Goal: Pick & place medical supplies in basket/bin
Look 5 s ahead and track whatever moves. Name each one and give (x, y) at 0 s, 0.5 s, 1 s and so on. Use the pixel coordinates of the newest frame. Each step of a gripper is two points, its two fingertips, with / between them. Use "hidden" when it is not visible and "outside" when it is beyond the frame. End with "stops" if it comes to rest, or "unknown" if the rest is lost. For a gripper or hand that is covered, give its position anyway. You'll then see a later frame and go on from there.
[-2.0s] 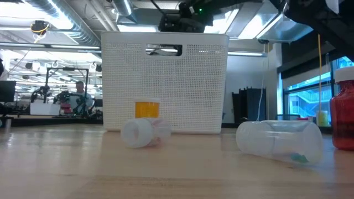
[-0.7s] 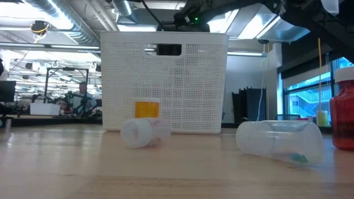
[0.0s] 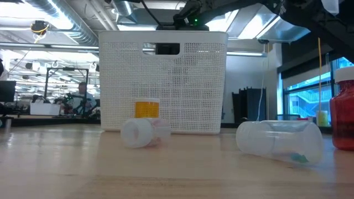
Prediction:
robot's left gripper: (140, 2)/(141, 1) (140, 3)/(140, 1) (139, 4)/(140, 3) outside (111, 3)/(111, 1) (108, 5)/(108, 4) stops
robot's right gripper: (175, 73)/(172, 86) (176, 58)/(171, 76) (178, 71)/(173, 82) (181, 29)/(180, 40) outside/(230, 1) outside/(308, 21) (346, 50)/(352, 59) (342, 67)/(349, 73) (348, 67)/(352, 71) outside outside

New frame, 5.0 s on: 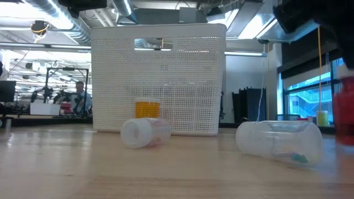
white perforated plastic basket: (158, 80) (158, 80) (158, 80) (158, 80) (158, 80) (160, 80) (162, 81) (165, 81) (171, 82) (176, 82) (179, 82)
robot's left gripper: (108, 6)/(107, 5) (107, 9)/(107, 8) (107, 10)/(107, 8) (107, 10)/(107, 9) (107, 11)/(106, 10) (105, 16)/(105, 15) (104, 18)/(104, 17) (104, 18)/(104, 17) (106, 21)/(106, 20) (111, 32)/(111, 31) (117, 54)/(117, 53)
robot's right gripper: outside outside (200, 15)/(203, 19) (197, 71)/(200, 73) (197, 82)/(199, 83) (190, 88)/(192, 89) (196, 88)/(198, 88) (207, 88)/(208, 88) (208, 89)/(209, 89) stops

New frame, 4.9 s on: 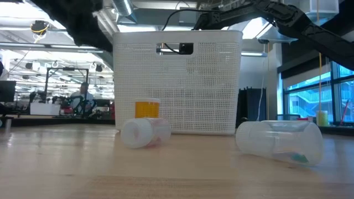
white perforated plastic basket: (177, 82) (188, 83) stops
robot's left gripper: (113, 50)/(113, 50) (126, 55)/(126, 54) (126, 55)/(126, 54) (126, 55)/(126, 54) (126, 55)/(126, 54) (125, 55)/(125, 54) (124, 46)/(124, 45) (113, 32)/(113, 30) (114, 32)/(113, 28) stops
robot's right gripper: (209, 90)/(210, 90) (210, 90)/(211, 90) (206, 90)/(208, 91) (210, 90)/(212, 91) (210, 90)/(212, 91) (210, 90)/(213, 91) (208, 84)/(211, 85) (202, 52)/(206, 55) outside/(207, 7) outside outside

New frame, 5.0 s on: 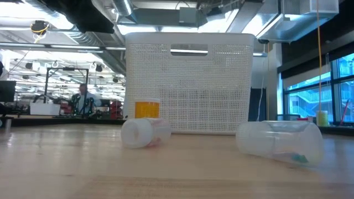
robot's left gripper: (114, 32)/(113, 28) (114, 32)/(114, 26) (116, 28)/(117, 21) (117, 27)/(118, 19) (118, 23)/(119, 15) stops

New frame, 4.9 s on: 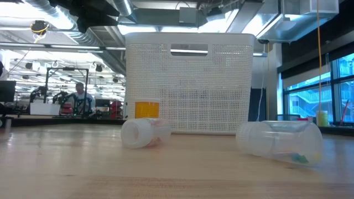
white pill bottle: hidden hidden (216, 2) (212, 28) hidden hidden hidden hidden hidden hidden hidden
robot's left gripper: (118, 24)/(119, 16) (118, 24)/(119, 16) (118, 23)/(119, 16) (118, 24)/(119, 17) (115, 30)/(116, 23) (115, 30)/(116, 23) (114, 33)/(114, 27) (113, 34)/(114, 28) (113, 34)/(114, 28) (113, 34)/(114, 28) (114, 17)/(108, 10)
robot's right gripper: outside outside outside outside/(215, 7) (206, 60)/(209, 63) (207, 85)/(209, 86) (208, 100)/(210, 101) (207, 100)/(210, 102) (206, 92)/(210, 94) (199, 55)/(203, 61) outside

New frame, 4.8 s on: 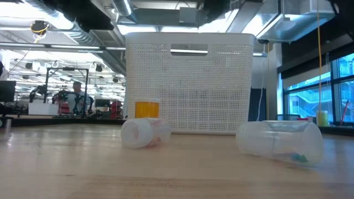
robot's left gripper: (114, 29)/(111, 23) (113, 15)/(106, 6) (112, 15)/(106, 6) (112, 15)/(106, 6) (113, 17)/(108, 7) (113, 18)/(109, 9) stops
robot's right gripper: (204, 9)/(207, 21) outside outside outside outside outside outside outside outside outside outside

